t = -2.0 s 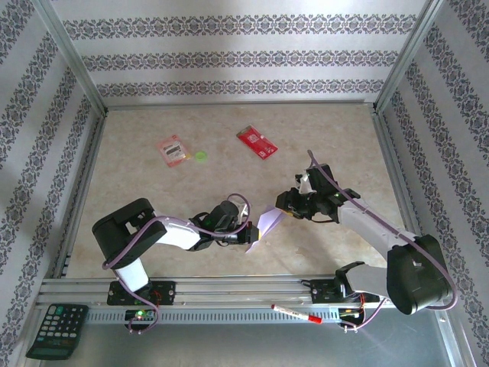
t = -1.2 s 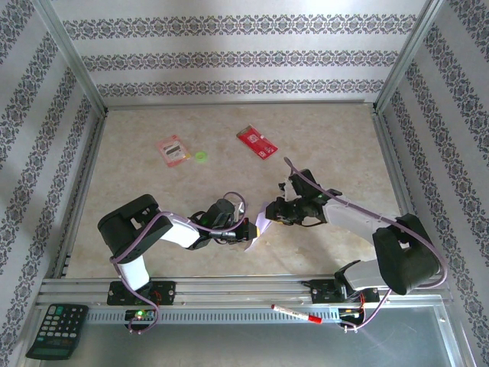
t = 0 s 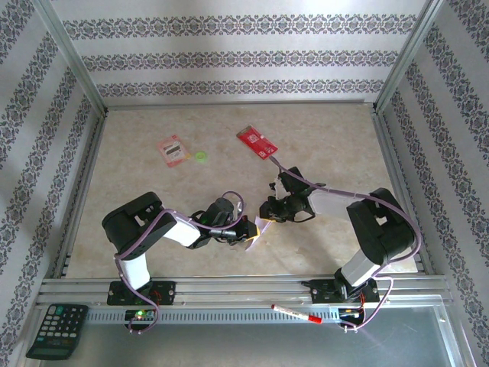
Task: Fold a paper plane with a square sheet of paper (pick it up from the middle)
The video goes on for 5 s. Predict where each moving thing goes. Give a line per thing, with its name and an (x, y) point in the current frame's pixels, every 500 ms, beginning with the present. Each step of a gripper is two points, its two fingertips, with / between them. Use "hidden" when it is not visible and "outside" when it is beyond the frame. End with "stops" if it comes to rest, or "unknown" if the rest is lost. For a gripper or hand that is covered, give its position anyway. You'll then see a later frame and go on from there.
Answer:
robot's left gripper: (259, 233)/(259, 233) (259, 233)/(259, 233) (258, 233)/(259, 232) (249, 234)/(256, 232) (250, 239)/(259, 238) stops

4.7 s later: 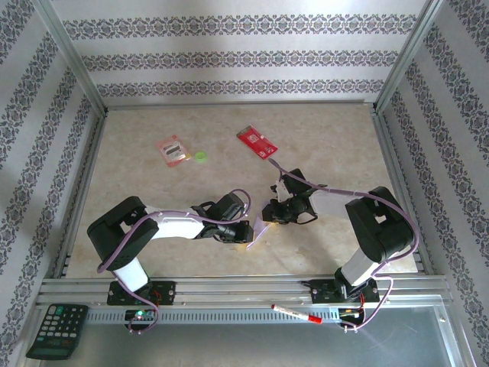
robot's right gripper: (263, 219)/(267, 220) (264, 220)/(267, 220) (264, 220)/(267, 221) (264, 220)/(267, 221) (264, 220)/(267, 221) (264, 219)/(267, 220) (260, 220)/(264, 221) (256, 229)/(260, 230) (255, 231)/(258, 232) (256, 231)/(258, 233) (261, 228)/(263, 230)

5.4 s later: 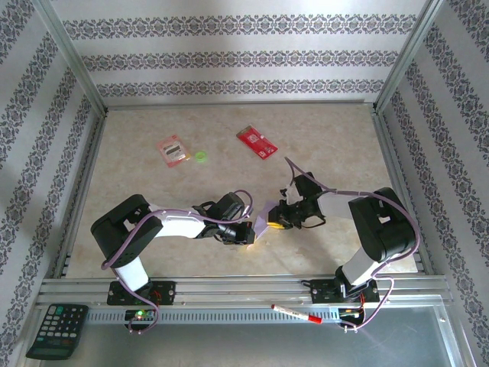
robot's left gripper: (254, 241)/(254, 241) (254, 241)/(254, 241) (254, 241)/(254, 241) (254, 241)/(254, 241) (263, 232)/(263, 232) (259, 235)/(259, 235) (254, 240)/(254, 240) (248, 244)/(248, 244) (242, 250)/(242, 250) (256, 239)/(256, 239) (254, 241)/(254, 241)

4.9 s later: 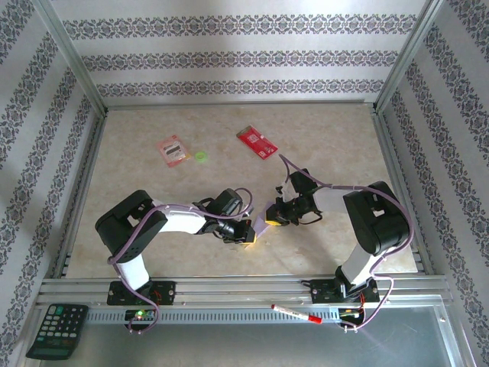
purple paper: (267, 219) (267, 219) (267, 219) (267, 219) (267, 219) (267, 219) (267, 219) (266, 219) (270, 219) (263, 218) (256, 217)
robot's left gripper: (254, 241)/(254, 241) (254, 242)/(255, 242) (255, 241)/(255, 241) (255, 239)/(255, 239) (255, 239)/(255, 239) (249, 233)/(255, 232) (229, 217)/(236, 213) (219, 217)/(227, 213) (219, 218)/(227, 214) (218, 217)/(228, 212) (228, 223)/(237, 218)
robot's right gripper: (265, 221)/(266, 221) (256, 225)/(258, 226) (265, 221)/(266, 222) (276, 214)/(277, 214) (287, 205)/(287, 206) (281, 199)/(286, 201) (258, 219)/(282, 223) (259, 219)/(283, 221) (273, 219)/(283, 221) (269, 214)/(269, 214) (259, 212)/(259, 212)

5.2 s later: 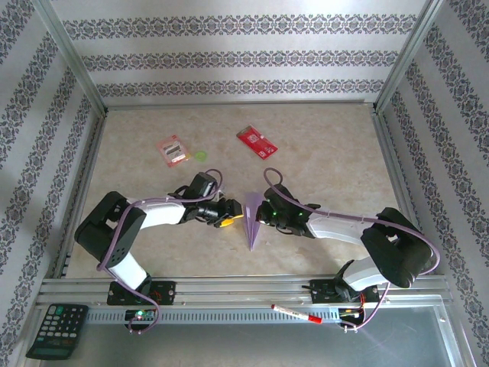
robot's left gripper: (234, 220)/(243, 215) (241, 217)/(246, 214) (246, 209)/(246, 209) (239, 204)/(240, 204) (238, 206)/(239, 206) (234, 206)/(240, 202) (212, 185)/(221, 179) (144, 170)/(169, 159) (134, 183)/(160, 179) (140, 175)/(167, 174) (140, 172)/(167, 170)
robot's right gripper: (259, 214)/(259, 214) (261, 216)/(261, 216) (265, 210)/(265, 210) (267, 208)/(267, 208) (258, 205)/(260, 205) (259, 199)/(265, 201) (284, 175)/(296, 178) (328, 169)/(357, 174) (331, 166)/(358, 171) (323, 166)/(349, 170) (321, 165)/(347, 167)

